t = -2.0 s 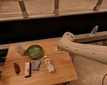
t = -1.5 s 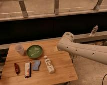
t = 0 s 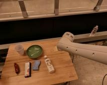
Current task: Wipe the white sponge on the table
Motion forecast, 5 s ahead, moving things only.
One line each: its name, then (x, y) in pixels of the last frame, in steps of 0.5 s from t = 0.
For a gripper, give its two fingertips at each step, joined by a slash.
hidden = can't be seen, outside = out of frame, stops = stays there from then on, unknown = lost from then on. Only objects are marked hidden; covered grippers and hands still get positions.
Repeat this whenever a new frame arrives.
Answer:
robot's right gripper: (54, 50)/(65, 46) (48, 54)/(58, 48) (36, 59)/(46, 51) (36, 60)/(46, 52) (32, 68)/(41, 59) (30, 71)/(39, 62) (32, 70)/(41, 62) (34, 69)/(41, 62) (35, 67)/(37, 65) (36, 66)/(36, 66) (36, 67)/(37, 66)

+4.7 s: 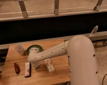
pale blue sponge: (37, 64) (37, 64) (39, 64) (43, 62) (47, 60) (45, 62) (41, 66) (37, 73) (40, 72) (43, 65) (46, 59)
white-labelled plastic bottle: (49, 64) (49, 64) (50, 64) (52, 64) (53, 63) (54, 63) (54, 63) (54, 63) (54, 63) (55, 63) (56, 63)
robot's right gripper: (36, 67)/(36, 66) (37, 67)/(37, 66) (37, 66)/(38, 66) (46, 60)/(46, 60) (48, 59)/(49, 58) (44, 62)/(45, 62) (40, 66)/(41, 65) (36, 73)/(36, 72) (39, 74)/(39, 73) (47, 65)/(47, 65) (47, 60)/(47, 59)

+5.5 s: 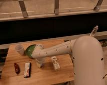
pale blue sponge: (41, 63) (41, 67) (41, 72) (48, 64) (48, 62) (46, 61) (43, 62) (44, 64) (45, 66) (46, 66) (46, 61)
robot's right gripper: (41, 63)/(42, 63) (38, 73)/(38, 72) (40, 73)/(41, 72) (48, 64)/(48, 64) (49, 62)/(50, 62) (45, 62)/(45, 62) (43, 62)/(43, 62) (40, 66)/(41, 66) (41, 72)/(41, 72) (46, 67)/(47, 66) (46, 61)/(46, 60)

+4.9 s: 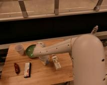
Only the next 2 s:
pale blue sponge: (47, 61) (43, 64) (43, 67) hidden (47, 66)
robot's right gripper: (46, 61)/(47, 61) (42, 64)/(44, 62) (39, 71)/(46, 63) (39, 68)/(48, 58) (39, 67)/(48, 58)

